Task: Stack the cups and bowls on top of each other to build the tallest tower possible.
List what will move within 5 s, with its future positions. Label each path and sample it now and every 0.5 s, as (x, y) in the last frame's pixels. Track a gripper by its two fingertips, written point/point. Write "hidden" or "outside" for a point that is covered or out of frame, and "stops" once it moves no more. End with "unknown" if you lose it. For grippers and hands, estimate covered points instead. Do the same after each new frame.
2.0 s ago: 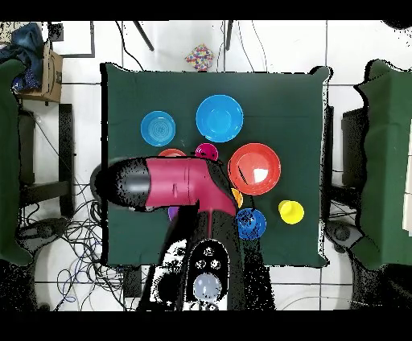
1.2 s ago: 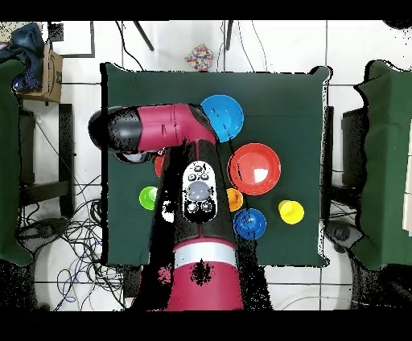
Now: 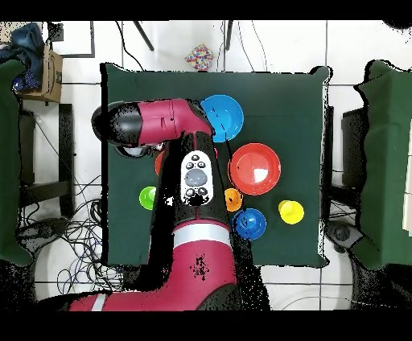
gripper: (149, 137)/(161, 142) (147, 135)/(160, 140) (150, 140)/(162, 145) (158, 145)/(170, 148) (162, 146)/(174, 150) (163, 150)/(175, 154) (163, 151)/(174, 155) (158, 150)/(169, 153) (154, 150)/(165, 153) stops

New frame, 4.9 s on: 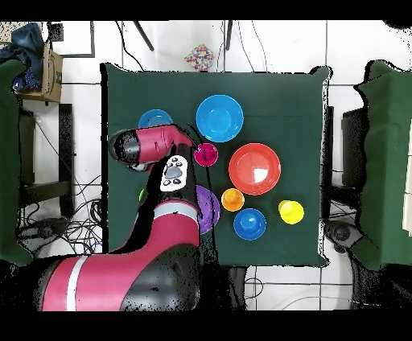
small red bowl: (166, 165) (164, 165) (161, 163) (159, 161) (156, 161) (156, 161) (156, 161) (159, 161) (160, 161) (160, 161) (163, 162)
gripper: (154, 150)/(164, 154) (149, 152)/(160, 155) (138, 156)/(149, 160) (132, 156)/(142, 159) (134, 152)/(144, 155) (138, 153)/(148, 157) (142, 152)/(152, 156) (144, 153)/(151, 155) (148, 154)/(148, 154) stops

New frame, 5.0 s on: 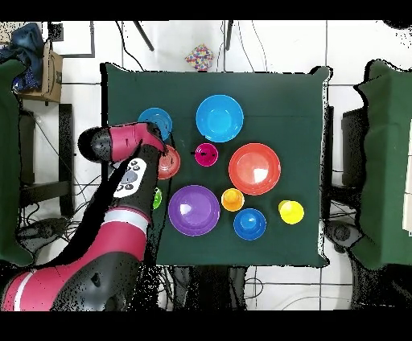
small red bowl: (163, 162) (162, 156) (156, 147) (154, 142) (164, 138) hidden hidden (210, 136) (212, 140) (214, 139) (214, 131)
gripper: (151, 155)/(151, 155) (150, 147)/(150, 147) (144, 137)/(144, 137) (142, 131)/(142, 131) (153, 127)/(153, 127) (168, 124)/(168, 124) (183, 120)/(183, 120) (197, 122)/(197, 122) (202, 126)/(202, 126) (204, 128)/(204, 128) (203, 120)/(203, 120)

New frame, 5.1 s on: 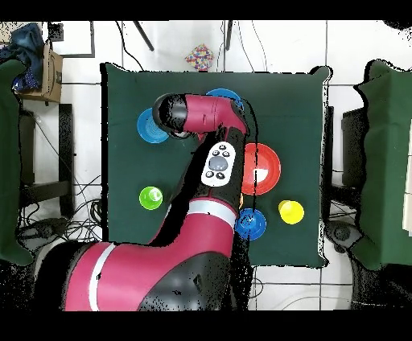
small red bowl: (214, 129) (213, 122) (212, 122) (213, 121) (214, 120) (215, 119) hidden hidden hidden hidden hidden
gripper: (203, 119)/(203, 119) (201, 110)/(201, 110) (199, 113)/(199, 113) (199, 111)/(199, 111) (201, 110)/(201, 110) (203, 106)/(203, 106) (211, 108)/(211, 108) (217, 106)/(217, 106) (219, 105)/(219, 105) (217, 106)/(217, 106) (215, 108)/(215, 108)

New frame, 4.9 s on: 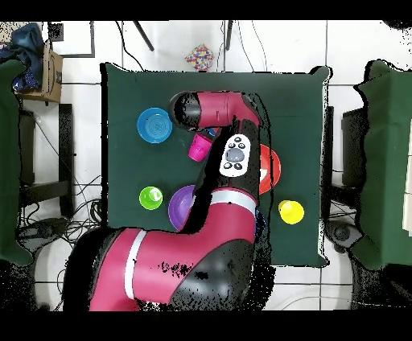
gripper: (215, 108)/(215, 108) (214, 108)/(214, 108) (213, 110)/(213, 110) (208, 109)/(218, 115) (208, 108)/(218, 114) (208, 107)/(218, 114) (206, 110)/(217, 117) (205, 113)/(216, 120) (197, 111)/(208, 118) (183, 110)/(195, 117) (174, 113)/(186, 119)

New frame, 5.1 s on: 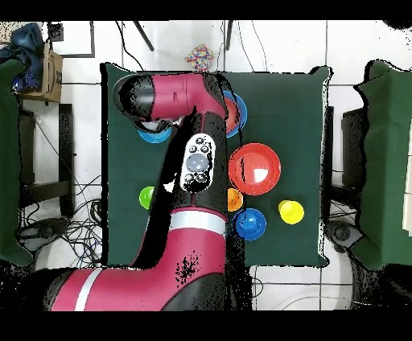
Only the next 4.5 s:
gripper: (173, 113)/(185, 119) (168, 112)/(180, 118) (168, 110)/(179, 116) (168, 112)/(180, 118) (168, 113)/(179, 119) (175, 120)/(186, 126) (185, 123)/(196, 130) (194, 132)/(205, 140) (209, 140)/(219, 148) (217, 143)/(227, 151)

